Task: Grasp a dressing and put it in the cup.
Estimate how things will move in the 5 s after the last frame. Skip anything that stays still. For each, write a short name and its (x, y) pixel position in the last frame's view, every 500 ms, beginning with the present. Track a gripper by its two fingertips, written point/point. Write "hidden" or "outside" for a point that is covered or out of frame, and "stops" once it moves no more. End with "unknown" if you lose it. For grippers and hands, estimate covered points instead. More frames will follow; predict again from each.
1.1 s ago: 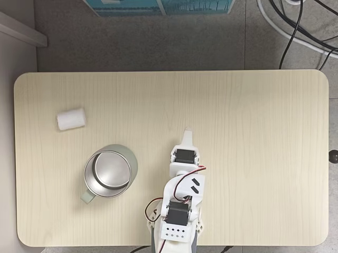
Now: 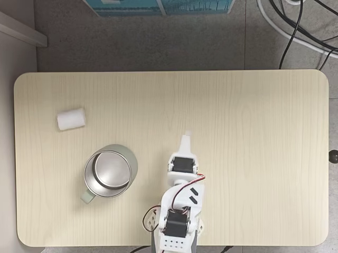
white gauze dressing roll: (71, 119) (71, 119) (71, 119) hidden (71, 119) (71, 121) (71, 128) (80, 140) (98, 154) (112, 170) hidden
white robot gripper: (186, 135)/(188, 131) (142, 118)/(146, 124) (98, 101)/(104, 118) (71, 101)/(77, 122) (70, 110)/(74, 129) (70, 113)/(74, 130) (68, 120)/(75, 136) (75, 134)/(85, 147) (92, 149)/(105, 160) (104, 167)/(119, 174) (108, 175)/(122, 182)

